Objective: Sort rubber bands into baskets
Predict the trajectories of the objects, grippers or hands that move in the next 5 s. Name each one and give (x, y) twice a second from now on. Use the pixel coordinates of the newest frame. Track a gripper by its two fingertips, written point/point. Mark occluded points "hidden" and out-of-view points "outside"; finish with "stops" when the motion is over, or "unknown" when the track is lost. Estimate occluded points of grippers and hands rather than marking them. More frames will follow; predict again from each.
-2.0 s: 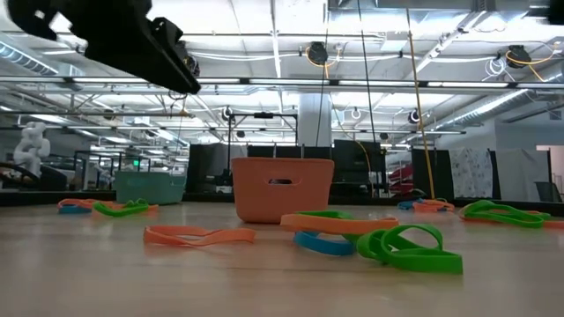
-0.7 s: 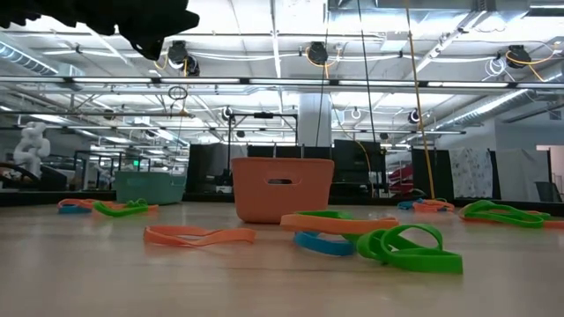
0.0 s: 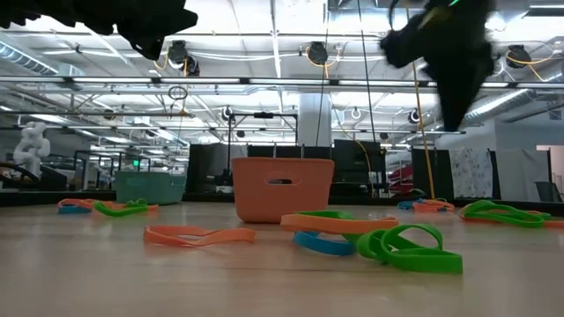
blue rubber band: (410, 205) (410, 205) (410, 205) (410, 205) (408, 205) (400, 189) (382, 162) (441, 119) hidden hidden hidden
robot's left gripper: (195, 17)/outside (191, 33)/(177, 19) (199, 49)/(188, 38) (201, 51)/(190, 40) (200, 51)/(190, 40) (200, 51)/(190, 40) (200, 51)/(190, 40) (199, 51)/(189, 39) (190, 43)/(175, 26) (170, 65)/(143, 45) (175, 52)/(147, 29)
robot's right gripper: (448, 131)/(452, 131) (411, 170)/(421, 166) (411, 196)/(423, 192) (416, 201)/(425, 198) (419, 201)/(421, 200) (404, 189)/(404, 189) (377, 151)/(377, 151) (424, 115)/(424, 115) outside outside outside

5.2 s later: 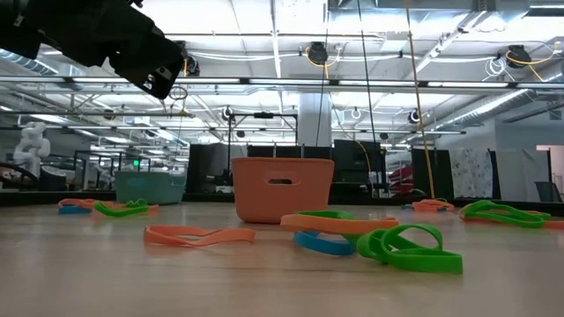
blue rubber band: (324, 243) (324, 243) (324, 243) (324, 243) (324, 243) (324, 243) (326, 244) (346, 203) (394, 101) hidden hidden
orange rubber band: (339, 225) (339, 225) (339, 225) (339, 225) (339, 225) (339, 225) (337, 225) (340, 227) (350, 229) stops
robot's left gripper: (176, 51)/(147, 27) (176, 51)/(147, 27) (171, 48)/(140, 23) (170, 51)/(139, 27) (162, 63)/(130, 40) (162, 62)/(130, 40) (162, 62)/(130, 40) (162, 63)/(130, 40) (162, 64)/(130, 41) stops
robot's right gripper: outside outside outside (276, 25)/(287, 57) (325, 164)/(335, 170) (336, 207)/(347, 209) (345, 234)/(354, 234) (330, 165)/(330, 165) (358, 66)/(358, 66) outside outside

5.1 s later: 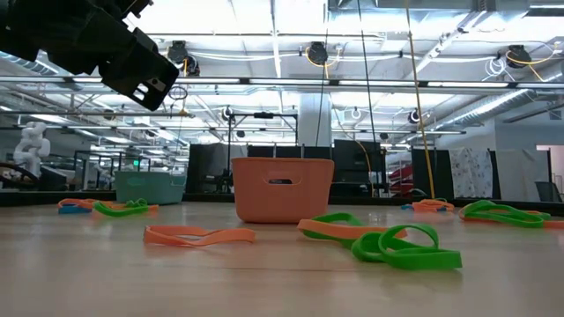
robot's left gripper: (160, 67)/(130, 43) (161, 67)/(130, 42) (161, 67)/(130, 42) (162, 67)/(132, 43) (166, 67)/(138, 41) (141, 76)/(107, 50) (148, 78)/(117, 53) stops
robot's right gripper: outside outside outside outside (507, 108)/(511, 106) (502, 174)/(510, 171) (532, 208)/(542, 206) (547, 217)/(548, 217) (527, 175)/(527, 175) (536, 199)/(545, 196) (539, 221)/(552, 218)

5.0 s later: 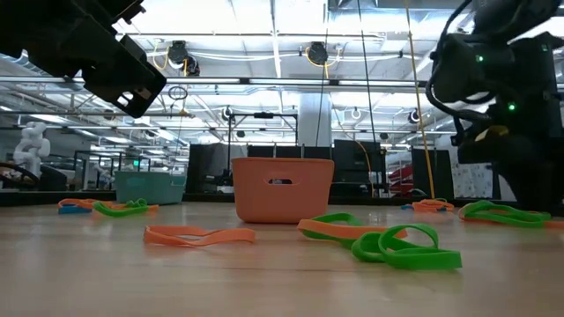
blue rubber band: hidden (522, 210) (495, 133) hidden hidden hidden hidden hidden hidden hidden hidden
robot's left gripper: (146, 78)/(116, 52) (146, 79)/(115, 54) (146, 79)/(115, 54) (122, 73)/(83, 44) (132, 75)/(97, 48) (136, 77)/(109, 52) (177, 76)/(165, 64) (183, 128)/(177, 118) (81, 88)/(68, 61) outside outside
robot's right gripper: (539, 221)/(552, 218) (531, 205)/(532, 205) (497, 116)/(497, 116) outside outside outside outside (473, 16)/(469, 26) (334, 8)/(322, 27) (309, 38)/(298, 53) (317, 52)/(306, 66)

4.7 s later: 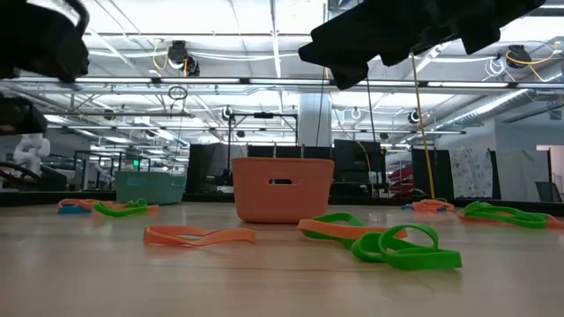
robot's right gripper: (310, 40)/(300, 55) (317, 52)/(306, 66) stops

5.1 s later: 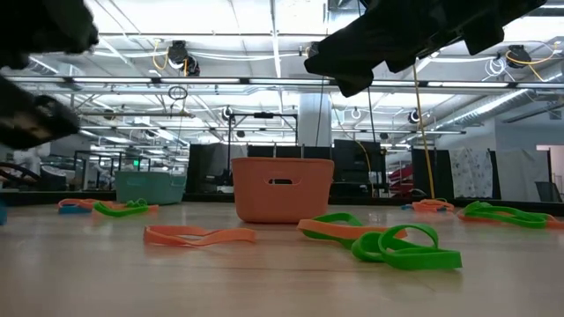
blue rubber band: (1, 214) (46, 134) (120, 91) (121, 99) (244, 75) hidden hidden hidden hidden hidden hidden
robot's left gripper: outside (33, 105)/(32, 105) (118, 56)/(117, 55) (115, 60)/(112, 57) (137, 85)/(107, 57) (96, 108)/(45, 71) (77, 112)/(17, 74) outside outside (93, 132)/(81, 121) (201, 143)/(207, 137)
robot's right gripper: (316, 52)/(305, 66) (274, 42)/(265, 56) (138, 77)/(137, 81) (156, 119)/(156, 118) (260, 76)/(260, 76) outside outside outside outside outside outside

